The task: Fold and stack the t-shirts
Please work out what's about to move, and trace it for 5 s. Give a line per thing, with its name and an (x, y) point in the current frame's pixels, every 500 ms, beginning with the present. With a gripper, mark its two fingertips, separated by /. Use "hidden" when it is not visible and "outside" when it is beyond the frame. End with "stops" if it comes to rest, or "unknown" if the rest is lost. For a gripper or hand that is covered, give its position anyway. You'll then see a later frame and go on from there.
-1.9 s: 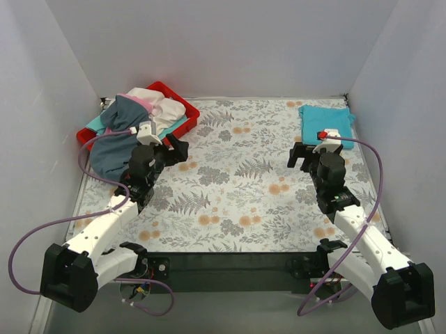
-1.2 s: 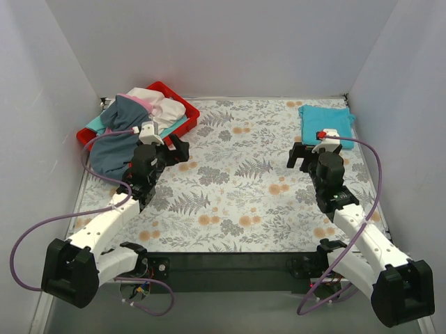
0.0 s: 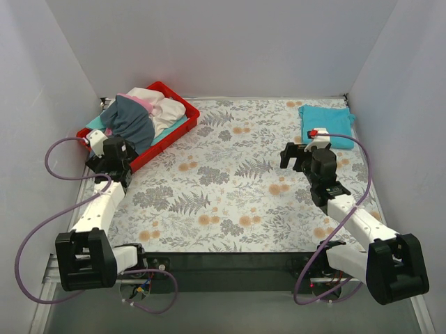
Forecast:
dark blue-gray t-shirt: (122, 135) (123, 134) (123, 134) (128, 127) (181, 129) (236, 156) (247, 163) stops
robot's left gripper: (106, 168)/(125, 152) (109, 175)/(123, 163) (112, 165)/(114, 163) (121, 122)/(123, 120) (191, 77)/(194, 78) (241, 105)/(258, 109) (190, 136)/(213, 134) (185, 161)/(205, 158) (199, 179)/(217, 177) (208, 187)/(220, 187) (211, 186)/(214, 186)
robot's right gripper: (282, 151)/(307, 151) (282, 153)/(307, 153) (281, 154)/(307, 154) (280, 155)/(305, 155) (281, 152)/(307, 151) (290, 144)/(317, 145) (265, 165)/(286, 162) (242, 180)/(262, 172) (238, 186)/(258, 177) (237, 188)/(257, 179) (232, 189)/(251, 179)

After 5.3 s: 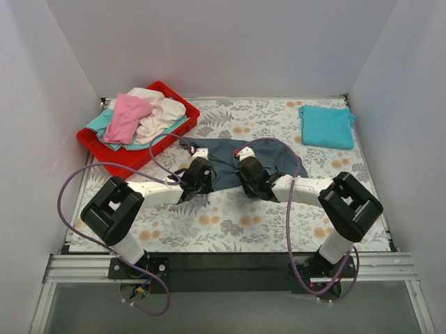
dark blue-gray t-shirt: (247, 163) (228, 152) (234, 161) (240, 166) (240, 166) (240, 166) (238, 164) (230, 154) (245, 139) (262, 127) (255, 139)
robot's left gripper: (208, 185)/(211, 185) (160, 132)/(163, 131) (148, 141)/(150, 140) (155, 146)/(158, 145) (158, 144)/(160, 143) (159, 145)/(161, 144) (158, 145)/(161, 144) (157, 143)/(159, 141) (150, 121)/(153, 120) (138, 90)/(141, 90) (124, 66)/(128, 66)
robot's right gripper: (245, 184)/(248, 182) (273, 134)/(276, 133) (303, 125)/(318, 125) (257, 167)/(278, 162) (256, 201)/(277, 196) (259, 208)/(280, 204) (267, 206)/(269, 205) (278, 166)/(281, 166) (314, 107)/(317, 107) (367, 74)/(371, 75) (433, 21)/(440, 21)

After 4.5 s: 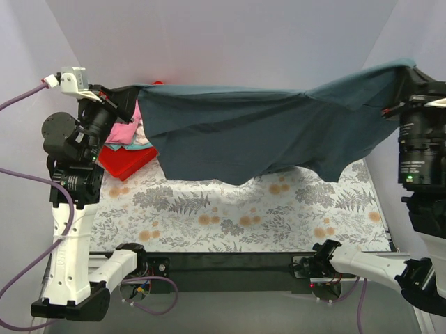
dark blue-gray t-shirt: (262, 127) (255, 139) (249, 102) (244, 53) (244, 129) (251, 143) (251, 143) (251, 143) (252, 145) (253, 149) (253, 149)
robot's left gripper: (135, 85)/(138, 85) (129, 56)/(132, 56) (168, 70)/(171, 70) (137, 18)/(140, 18) (162, 142)/(168, 140) (163, 155)/(182, 150) (198, 154)/(216, 152) (201, 153)/(220, 152) (200, 154)/(219, 153) (196, 153)/(216, 152) (180, 156)/(200, 152)
robot's right gripper: (401, 61)/(406, 61) (389, 29)/(395, 28) (299, 41)/(302, 40) outside (307, 153)/(310, 153) (297, 175)/(313, 174) (270, 197)/(280, 194) (272, 201)/(278, 199) (257, 210)/(259, 209) (250, 208)/(265, 203) (281, 201)/(299, 201)

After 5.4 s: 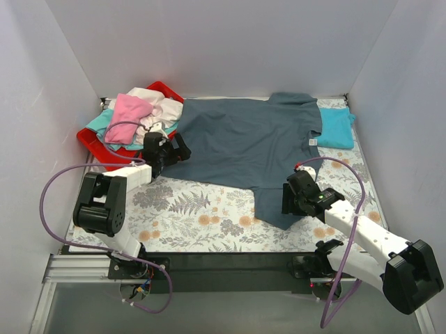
robot's left gripper: (170, 158)/(190, 151) (155, 168)/(175, 158) (158, 176)/(170, 169) (163, 176)/(165, 175) (163, 167)/(165, 166) (167, 163)/(170, 161) (168, 162)/(170, 161) (170, 162)/(172, 161) (171, 163)/(173, 162) stops
robot's right gripper: (285, 209)/(301, 210) (279, 204)/(295, 204) (274, 200)/(289, 199) (273, 203)/(286, 202) (273, 221)/(286, 221) (278, 220)/(292, 222) (288, 223)/(291, 223) (280, 185)/(293, 186) (286, 192)/(303, 193) (295, 207)/(311, 208) (288, 208)/(303, 209)

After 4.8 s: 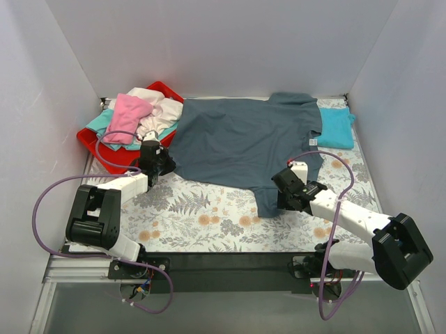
dark blue-gray t-shirt: (252, 146) (252, 146) (252, 146) (252, 144) (251, 142) (253, 148) (256, 154) stops
robot's left gripper: (173, 164)/(176, 163) (173, 164)/(176, 163) (174, 164)/(176, 163) (171, 160)/(174, 159) (166, 160)/(169, 159) (170, 171)/(172, 170) (171, 177)/(173, 176) (172, 172)/(175, 171) (172, 164)/(175, 163) stops
robot's right gripper: (285, 203)/(299, 204) (287, 199)/(296, 200) (290, 199)/(292, 199) (299, 186)/(302, 186) (302, 185)/(305, 185) (306, 193)/(309, 193) (322, 194)/(324, 194) (304, 189)/(307, 189) (286, 202)/(292, 202) (277, 217)/(292, 217) (282, 226)/(297, 228)

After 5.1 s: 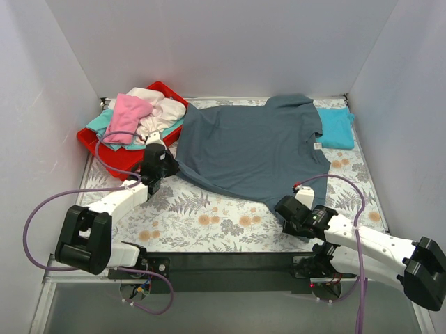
dark blue-gray t-shirt: (257, 157) (257, 157) (257, 158) (257, 159) (256, 156) (255, 151) (254, 149) stops
robot's left gripper: (176, 164)/(178, 163) (176, 162)/(179, 162) (177, 163)/(180, 162) (173, 158)/(175, 157) (178, 157)/(180, 156) (180, 143)/(183, 143) (179, 144)/(181, 144) (179, 144)/(181, 143) (183, 139)/(200, 135) (213, 155)/(229, 155) (214, 164)/(229, 165)
robot's right gripper: (286, 227)/(294, 228) (286, 224)/(289, 224) (287, 233)/(289, 232) (291, 236)/(294, 236) (295, 201)/(297, 200) (300, 176)/(303, 175) (299, 162)/(302, 162) (300, 156)/(302, 155) (295, 150)/(313, 147) (317, 180)/(339, 184) (311, 183)/(327, 188)

